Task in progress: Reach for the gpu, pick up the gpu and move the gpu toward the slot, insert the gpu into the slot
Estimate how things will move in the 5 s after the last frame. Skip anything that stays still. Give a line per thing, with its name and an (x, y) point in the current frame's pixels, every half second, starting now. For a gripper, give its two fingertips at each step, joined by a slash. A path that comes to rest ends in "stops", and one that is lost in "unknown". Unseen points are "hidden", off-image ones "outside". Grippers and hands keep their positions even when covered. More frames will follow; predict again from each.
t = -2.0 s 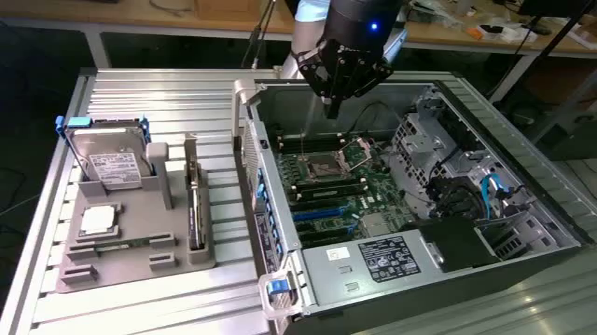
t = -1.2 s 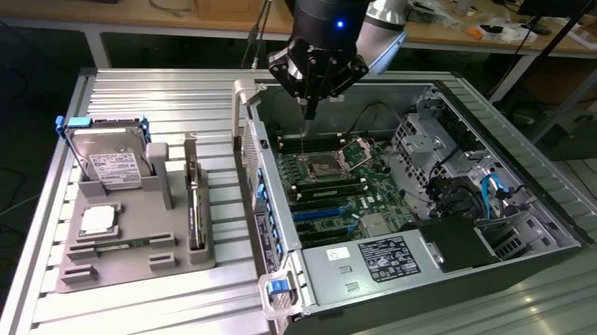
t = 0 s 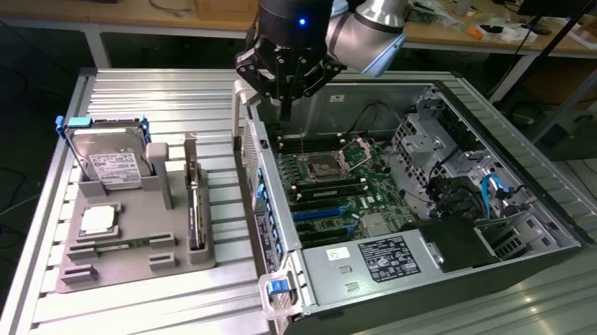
gripper: (282, 114)/(282, 114) (268, 115)/(268, 115) (267, 115)/(266, 115) (261, 115)/(260, 115) (255, 115)/(254, 115) (246, 115)/(246, 115) (238, 116)/(237, 116) (228, 116)/(227, 116) (217, 117)/(217, 117) (207, 117)/(206, 117) (192, 118)/(192, 118)

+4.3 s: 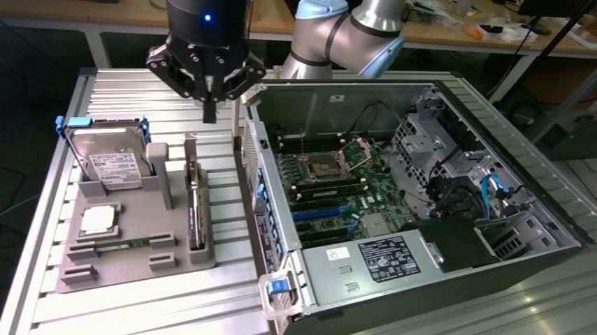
gripper: (211, 117)/(210, 117) (197, 118)/(197, 118) (186, 119)/(186, 119) (177, 119)/(177, 119) (177, 119)/(177, 119) (177, 119)/(177, 119) (177, 119)/(176, 119) (185, 120)/(169, 120) (195, 119)/(158, 119) (197, 122)/(156, 124) (198, 127)/(157, 129)

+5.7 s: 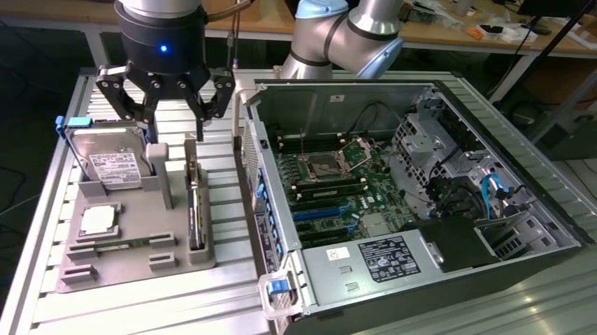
gripper: (199, 136)/(159, 138) (199, 143)/(159, 145) (200, 150)/(161, 153) (201, 156)/(162, 159) (201, 162)/(163, 165) (203, 167)/(165, 170) (207, 172)/(170, 176) (208, 178)/(171, 181) (208, 182)/(172, 185) (209, 188)/(174, 190) (209, 192)/(175, 194)

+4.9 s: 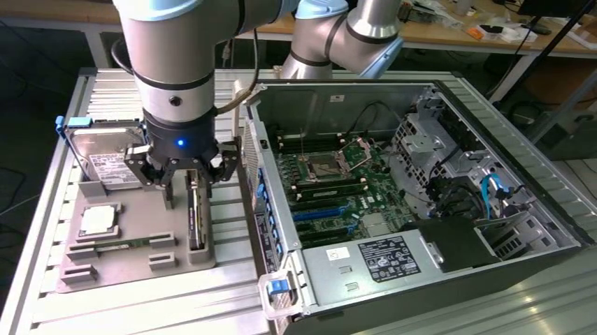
gripper: (209, 191)/(175, 193) (210, 195)/(176, 197) (210, 201)/(177, 202) (210, 201)/(178, 203) (210, 201)/(178, 203) (209, 202)/(179, 203) (203, 203)/(186, 204) stops

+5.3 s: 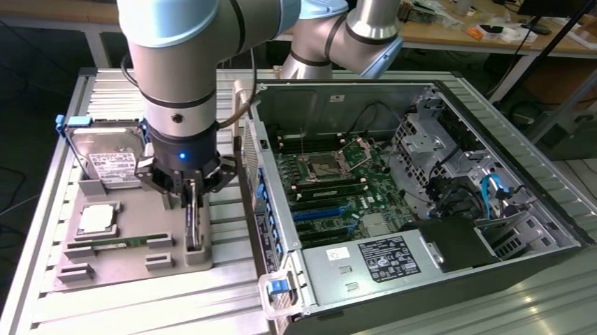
graphics card: (192, 197) (191, 195) (190, 193) (189, 190) (189, 188) (188, 185) (187, 180) (186, 175) (185, 167) (183, 156) (181, 146)
gripper: (201, 200)/(189, 201) (200, 197)/(188, 198) (200, 193)/(188, 194) (199, 190)/(187, 190) (199, 187)/(186, 187) (199, 185)/(186, 186) (198, 180)/(185, 181) (196, 173)/(183, 173) (195, 163)/(181, 163) (194, 152)/(179, 152) (192, 138)/(177, 138)

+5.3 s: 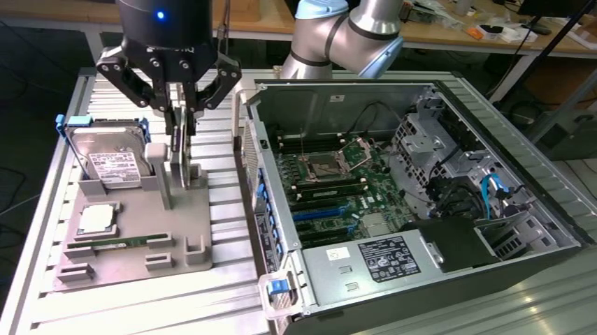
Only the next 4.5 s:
graphics card: (180, 140) (179, 132) (186, 131) (193, 130) (201, 129) (205, 124) (213, 122) (221, 121) (229, 120) (235, 120)
gripper: (191, 131)/(175, 131) (190, 124)/(174, 124) (195, 124)/(179, 124) (204, 123)/(188, 123) (213, 123)/(198, 123) (214, 117)/(199, 117) (220, 116)/(204, 115) (228, 115)/(213, 115) (238, 115)/(223, 114) (246, 114)/(231, 114)

